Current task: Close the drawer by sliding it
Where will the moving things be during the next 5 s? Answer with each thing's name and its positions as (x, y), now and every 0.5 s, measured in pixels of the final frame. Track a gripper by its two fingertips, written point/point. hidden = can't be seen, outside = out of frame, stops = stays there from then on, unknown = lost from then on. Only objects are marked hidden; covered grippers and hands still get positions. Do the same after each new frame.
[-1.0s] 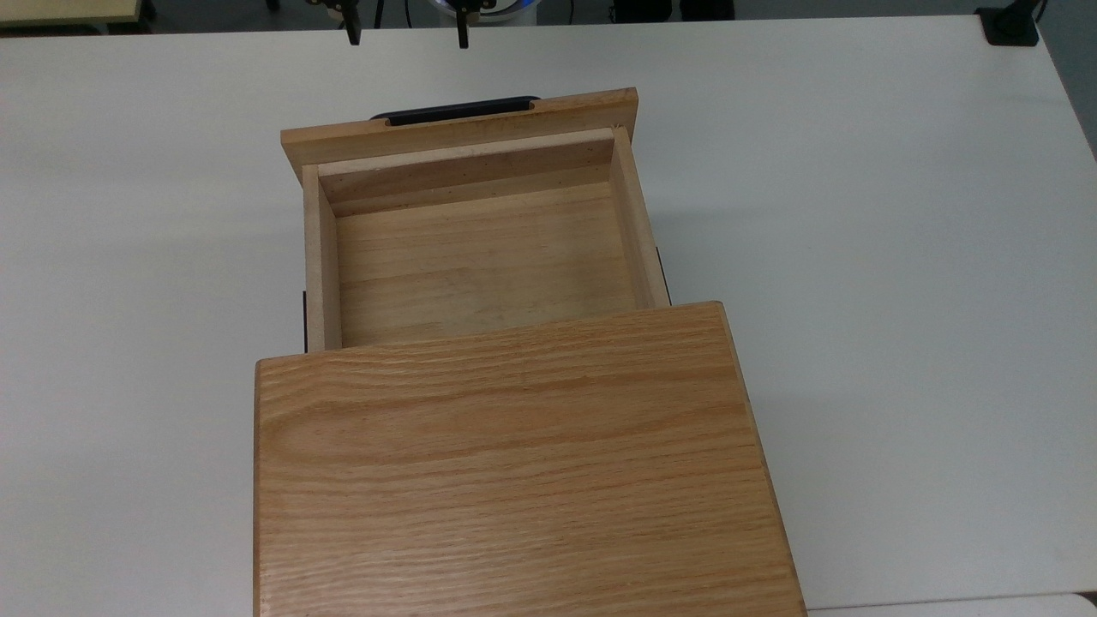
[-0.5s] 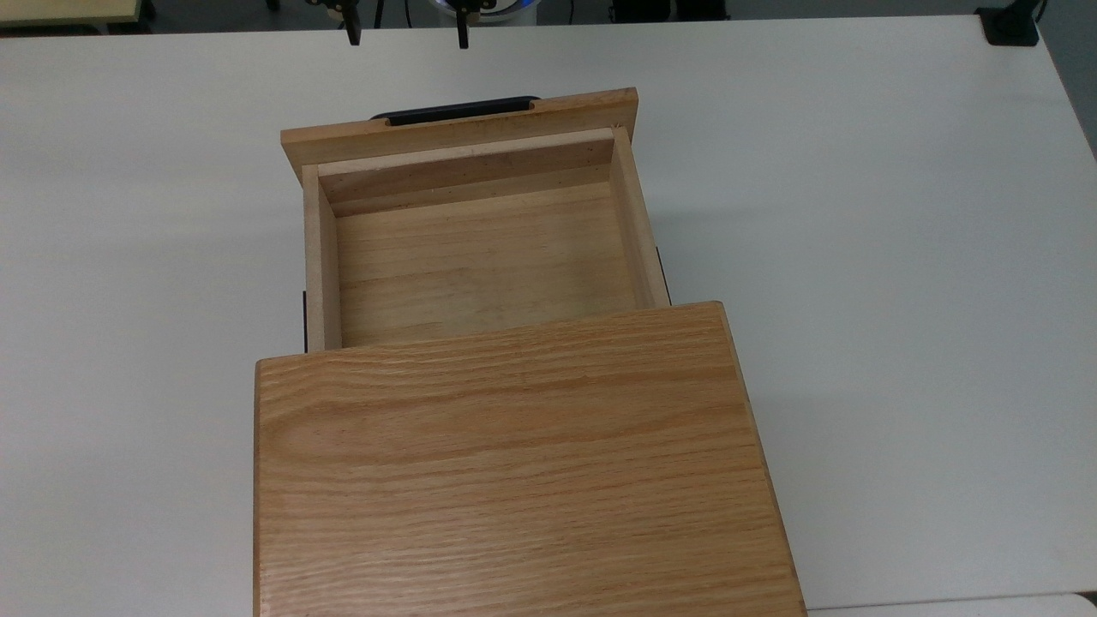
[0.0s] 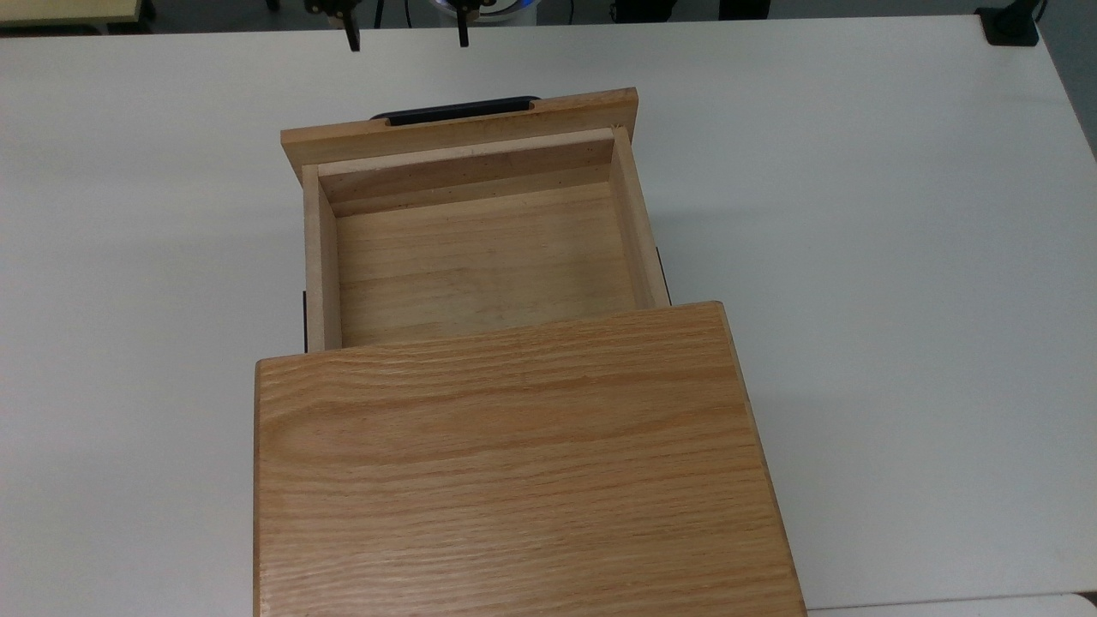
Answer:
wooden drawer with black handle: (482, 250) (482, 250) (482, 250) (484, 270) (490, 322) (497, 388) (505, 446) (509, 479) stops
gripper: (363, 46)/(460, 42) (375, 67)/(461, 50) (441, 79)/(451, 78) (473, 125)/(474, 125) (469, 174)/(470, 175) (465, 242)/(466, 243) (454, 290)/(454, 290) (452, 320)/(452, 320) (439, 310)/(440, 310) (420, 151)/(424, 154) (391, 17)/(454, 40)

